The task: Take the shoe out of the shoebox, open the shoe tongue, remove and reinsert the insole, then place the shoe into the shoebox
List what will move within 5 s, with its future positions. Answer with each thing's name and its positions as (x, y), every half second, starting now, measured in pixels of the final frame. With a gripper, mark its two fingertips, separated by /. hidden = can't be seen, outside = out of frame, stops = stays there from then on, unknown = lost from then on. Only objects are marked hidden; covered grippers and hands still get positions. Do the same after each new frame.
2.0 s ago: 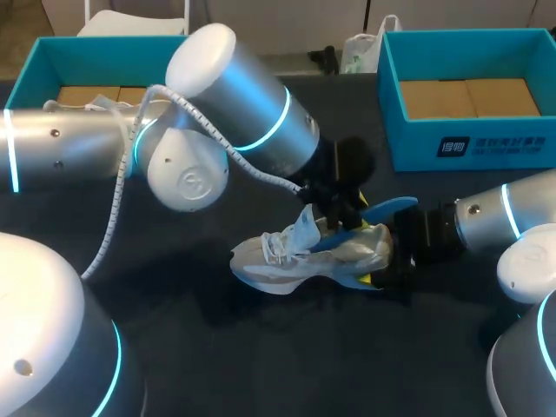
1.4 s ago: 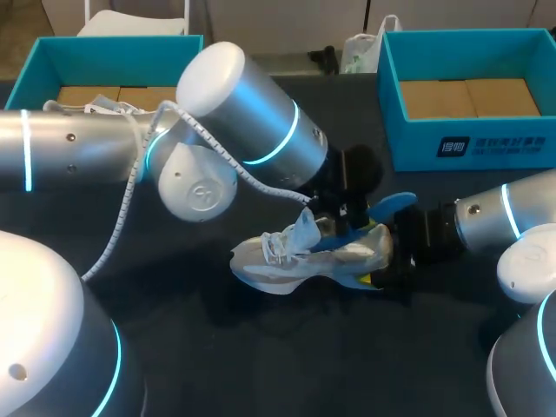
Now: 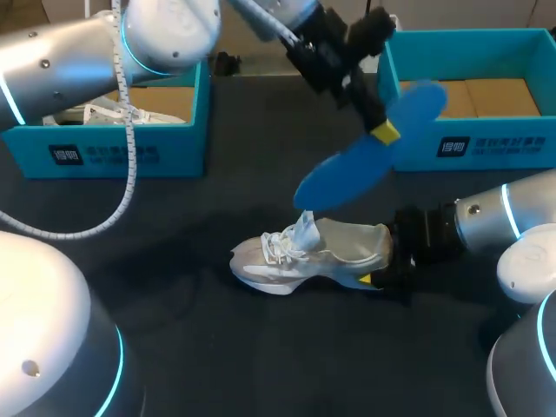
blue and black insole: (369, 150) (357, 118) (352, 104) (352, 102) (353, 92) (352, 102) (352, 112) (354, 136) (354, 161) (353, 170) (353, 170)
robot's left gripper: (394, 139)/(394, 140) (385, 81)/(385, 81) (372, 80)/(372, 80) (374, 68)/(374, 69) (364, 49)/(364, 49) (355, 59)/(356, 59) (367, 70)/(367, 69) (366, 89)/(366, 88) (371, 125)/(371, 124) stops

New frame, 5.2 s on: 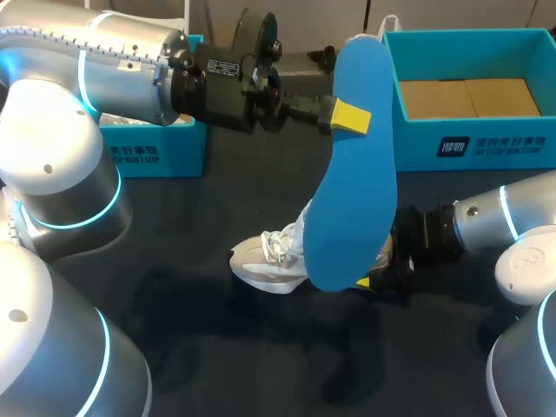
robot's right gripper: (356, 284)/(356, 245) (363, 283)/(363, 244) (371, 277)/(372, 238) (373, 264)/(376, 226) (372, 262)/(375, 225) (389, 257)/(389, 218) (399, 247)/(395, 206) (391, 248)/(389, 207) (389, 246)/(387, 206) (382, 236)/(380, 196) (359, 235)/(358, 196)

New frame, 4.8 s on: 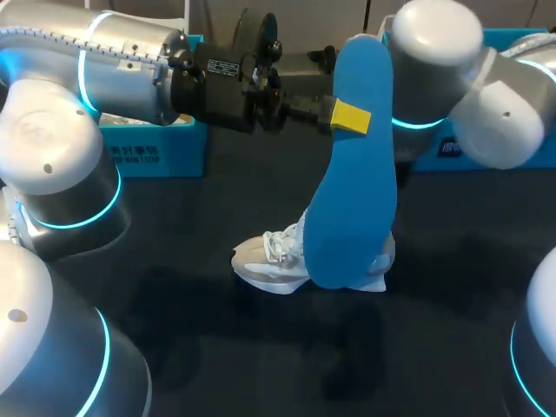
white and beige sneaker: (314, 255) (314, 255) (314, 255) (314, 252) (303, 237) (295, 227) (298, 223) (304, 231) (308, 239) (308, 249) (308, 253)
robot's right gripper: (368, 232)/(366, 192) (349, 241)/(346, 204) (338, 240)/(337, 223) (337, 233)/(337, 232) (335, 229)/(335, 228) (322, 229)/(323, 228) (324, 231)/(325, 231) (335, 243)/(337, 243) (326, 254)/(328, 254) (326, 265)/(327, 265) (300, 254)/(326, 257)

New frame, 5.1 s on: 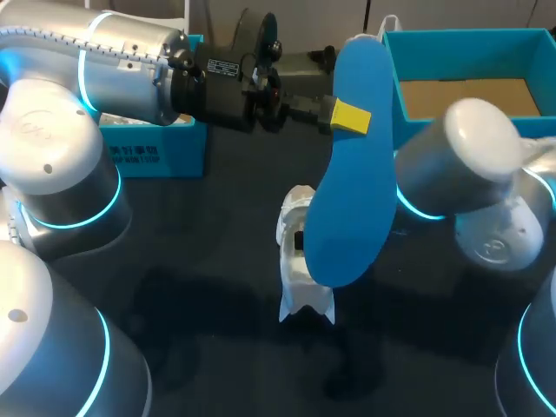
blue and black insole: (353, 168) (353, 168) (353, 168) (353, 168) (353, 168) (353, 168) (353, 168) (353, 168) (353, 168) (353, 158) (347, 138)
robot's left gripper: (369, 125)/(369, 124) (369, 125)/(369, 124) (369, 125)/(369, 124) (369, 125)/(369, 124) (369, 125)/(369, 124) (369, 125)/(369, 124) (369, 125)/(369, 124) (369, 125)/(369, 124) (369, 125)/(369, 124) (368, 128)/(368, 128) (350, 133)/(350, 135)
robot's right gripper: (298, 252)/(329, 257) (314, 243)/(350, 256) (320, 239)/(354, 254) (336, 231)/(364, 249) (361, 225)/(378, 246) (367, 206)/(376, 232) (401, 178)/(402, 207) (431, 169)/(429, 199) stops

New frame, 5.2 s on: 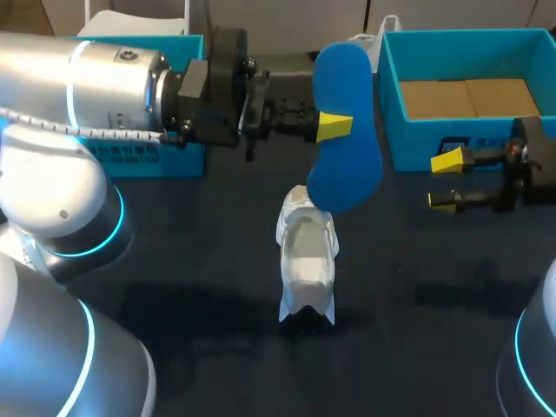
blue and black insole: (345, 129) (349, 136) (336, 153) (328, 161) (333, 156) (333, 167) (334, 175) (343, 179) (356, 178) (366, 176) (368, 174)
robot's left gripper: (352, 122)/(352, 124) (358, 128)/(358, 131) (335, 158)/(335, 161) (321, 170)/(321, 173) (320, 175)/(320, 177) (327, 181)/(327, 183) (335, 191)/(334, 193) (345, 194)/(345, 195) (365, 198)/(365, 199) (377, 194)/(376, 195) (374, 193)/(371, 201)
robot's right gripper: (431, 170)/(429, 200) (431, 170)/(429, 200) (431, 170)/(429, 200) (431, 170)/(429, 200) (431, 170)/(429, 200) (424, 164)/(421, 197) (398, 149)/(397, 185) (381, 146)/(380, 173) (370, 149)/(369, 163) (366, 155)/(366, 158) (366, 159)/(366, 161)

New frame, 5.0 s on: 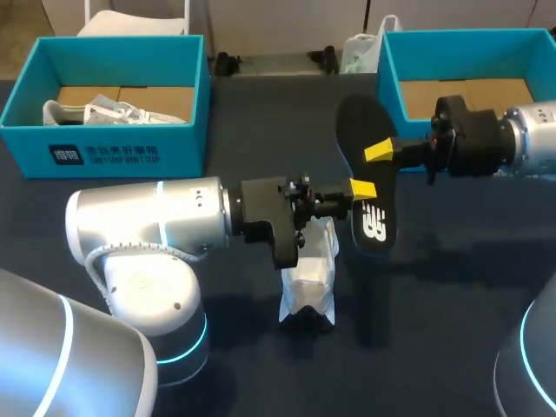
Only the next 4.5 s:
blue and black insole: (368, 174) (376, 181) (377, 185) (373, 189) (367, 192) (365, 193) (366, 193) (363, 195) stops
robot's left gripper: (374, 193)/(371, 201) (348, 171)/(337, 201) (323, 156)/(310, 190) (322, 157)/(303, 187) (330, 140)/(298, 170) (331, 134)/(290, 161) (344, 126)/(295, 150) (364, 114)/(308, 135) (373, 117)/(312, 128) (390, 119)/(328, 126)
robot's right gripper: (366, 159)/(366, 161) (373, 165)/(373, 166) (373, 171)/(373, 173) (372, 173)/(372, 174) (365, 177)/(365, 179) (363, 180)/(363, 181) (363, 180)/(363, 181) (357, 183)/(357, 184) stops

